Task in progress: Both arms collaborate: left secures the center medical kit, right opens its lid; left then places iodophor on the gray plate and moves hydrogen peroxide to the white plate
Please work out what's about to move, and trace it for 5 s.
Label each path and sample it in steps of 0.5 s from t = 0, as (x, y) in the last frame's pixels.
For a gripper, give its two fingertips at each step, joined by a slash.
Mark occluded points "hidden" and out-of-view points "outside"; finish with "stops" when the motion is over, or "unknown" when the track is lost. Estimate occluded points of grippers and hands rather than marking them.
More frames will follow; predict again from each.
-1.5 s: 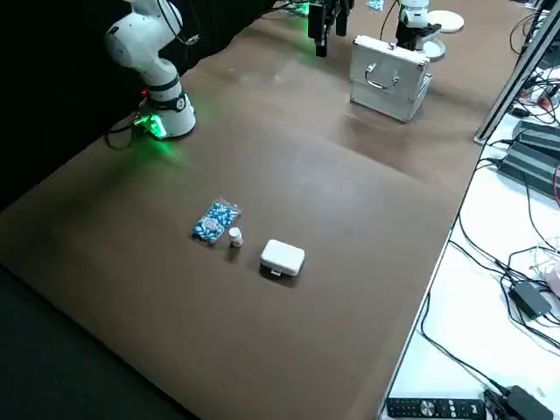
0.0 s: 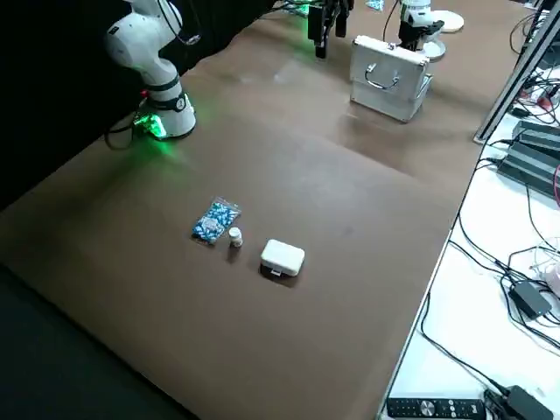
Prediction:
small white plastic bottle: hidden hidden hidden hidden hidden hidden hidden hidden hidden (422, 39) (433, 24)
robot's left gripper: (401, 71)/(407, 66) (401, 71)/(406, 66) (399, 71)/(404, 66) (400, 72)/(405, 67) (400, 73)/(405, 69) (402, 76)/(407, 71) (402, 77)/(405, 73) (402, 76)/(405, 72) (404, 56)/(406, 54) (421, 32)/(420, 31) (430, 15)/(428, 13)
robot's right gripper: (322, 56)/(339, 37) (321, 58)/(339, 38) (322, 58)/(340, 39) (321, 59)/(339, 40) (322, 67)/(339, 47) (323, 70)/(340, 51) stops

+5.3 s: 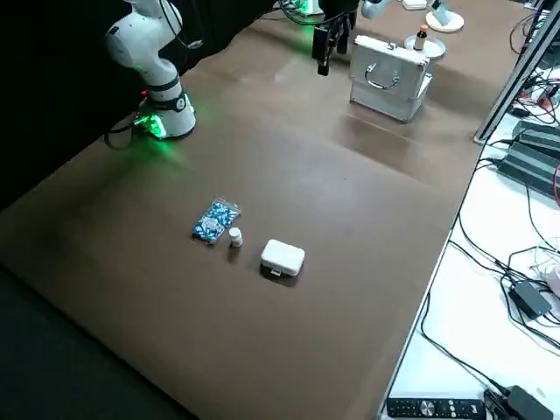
robot's left gripper: (434, 5)/(433, 3) outside outside outside outside outside outside outside outside outside outside
robot's right gripper: (323, 73)/(340, 54) (323, 73)/(340, 54) (322, 74)/(340, 55) (322, 73)/(340, 54) (317, 76)/(337, 57) (319, 74)/(339, 55) (308, 77)/(329, 58) (308, 76)/(329, 57) (313, 68)/(334, 49) (329, 59)/(345, 40) (329, 59)/(345, 40)

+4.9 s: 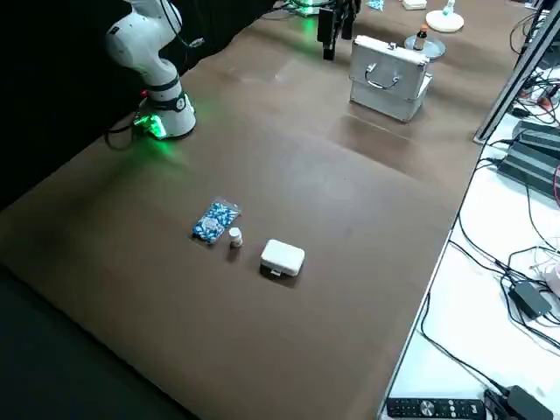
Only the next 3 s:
robot's right gripper: (329, 58)/(346, 40) (333, 53)/(348, 35) (335, 50)/(350, 32) stops

